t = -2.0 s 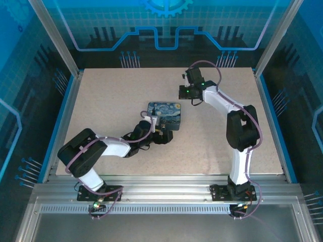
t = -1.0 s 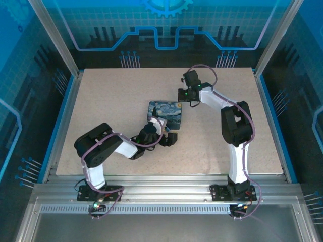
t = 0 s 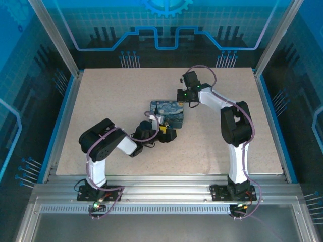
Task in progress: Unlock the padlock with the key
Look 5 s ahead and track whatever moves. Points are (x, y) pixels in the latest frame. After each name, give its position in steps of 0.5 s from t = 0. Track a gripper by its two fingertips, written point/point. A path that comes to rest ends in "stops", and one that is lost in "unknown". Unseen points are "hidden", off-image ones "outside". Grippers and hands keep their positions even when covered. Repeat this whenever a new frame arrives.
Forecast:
small blue padlock: (167, 126) (169, 125) (170, 125) (171, 125) (171, 124) (170, 123) (170, 123) (169, 123) (170, 123) (171, 123) (173, 121)
robot's left gripper: (167, 129)/(177, 131) (171, 127)/(179, 128) (172, 127)/(179, 129) (173, 128)/(179, 129) (172, 128)/(179, 129) (174, 126)/(180, 127) (171, 127)/(176, 127) (171, 128)/(173, 128) (171, 128)/(171, 128) (170, 128)/(171, 128) (172, 123)/(173, 123)
robot's right gripper: (180, 98)/(180, 98) (180, 98)/(180, 98) (180, 98)/(180, 98) (184, 93)/(184, 93) (194, 104)/(194, 104) (189, 106)/(190, 106) (189, 107)/(189, 107) (188, 108)/(189, 108) (189, 109)/(189, 109) (194, 111)/(194, 111) (198, 116)/(199, 116)

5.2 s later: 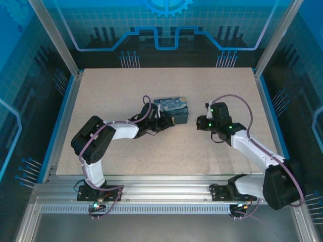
small silver key: (196, 120) (192, 124) (186, 123) (183, 122) (185, 119) (184, 122) (181, 121) (180, 120) stops
robot's left gripper: (172, 123)/(173, 123) (172, 124)/(172, 123) (172, 123)/(173, 122) (172, 122)/(173, 122) (173, 121)/(174, 120) (174, 120)/(175, 119) (175, 117)/(176, 116) stops
robot's right gripper: (198, 121)/(198, 121) (193, 125)/(194, 125) (187, 123)/(187, 123) (185, 122)/(185, 122) (187, 119)/(187, 119) (186, 123)/(186, 123) (181, 123)/(181, 123) (182, 122)/(182, 122) stops

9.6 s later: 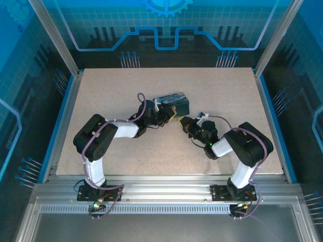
small blue padlock: (175, 113) (174, 113) (173, 113) (173, 115) (174, 119) (173, 121) (173, 122) hidden hidden hidden hidden
small silver key: (178, 117) (176, 117) (176, 117) (176, 120) (176, 124) (174, 126) (174, 127) hidden hidden hidden hidden
robot's left gripper: (175, 114)/(175, 113) (175, 114)/(175, 114) (174, 114)/(174, 113) (173, 115)/(174, 114) (174, 119)/(174, 119) (172, 122)/(173, 121) stops
robot's right gripper: (179, 118)/(179, 118) (178, 117)/(178, 117) (177, 117)/(177, 117) (176, 117)/(176, 118) (180, 119)/(181, 122) (185, 124)/(188, 126) (177, 125)/(183, 126) (173, 126)/(179, 125) stops

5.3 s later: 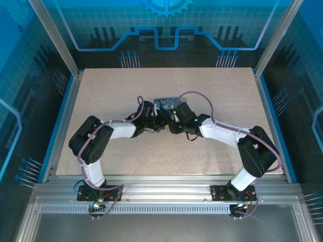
robot's left gripper: (172, 122)/(173, 121) (172, 121)/(172, 121) (170, 124)/(172, 121) (165, 128)/(169, 124) (163, 125)/(166, 120) (161, 123)/(164, 119) (160, 120)/(163, 116) (158, 116)/(162, 112) (157, 120)/(160, 115) (156, 121)/(159, 117) (153, 127)/(158, 122)
robot's right gripper: (172, 126)/(177, 125) (174, 126)/(174, 126) (173, 127)/(173, 127) (172, 131)/(173, 131) stops

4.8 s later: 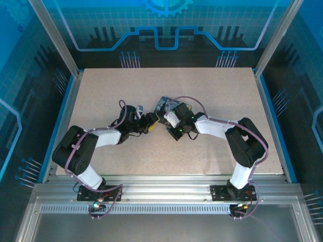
small blue padlock: (167, 124) (167, 125) (167, 125) (166, 126) (165, 126) hidden hidden hidden hidden hidden (213, 124)
robot's left gripper: (155, 125)/(159, 119) (151, 132)/(156, 127) (149, 137)/(155, 132) (149, 137)/(155, 132) (149, 137)/(155, 132) (148, 135)/(155, 130) (147, 137)/(154, 131) (147, 135)/(156, 128) (147, 131)/(158, 123) stops
robot's right gripper: (172, 133)/(172, 133) (172, 133)/(172, 132) (171, 132)/(171, 132) (170, 131)/(170, 131) (169, 130)/(169, 130) (163, 131)/(163, 131) (170, 125)/(170, 125) (194, 117)/(194, 117) (211, 122)/(211, 122) (211, 120)/(211, 120) (209, 116)/(214, 117)

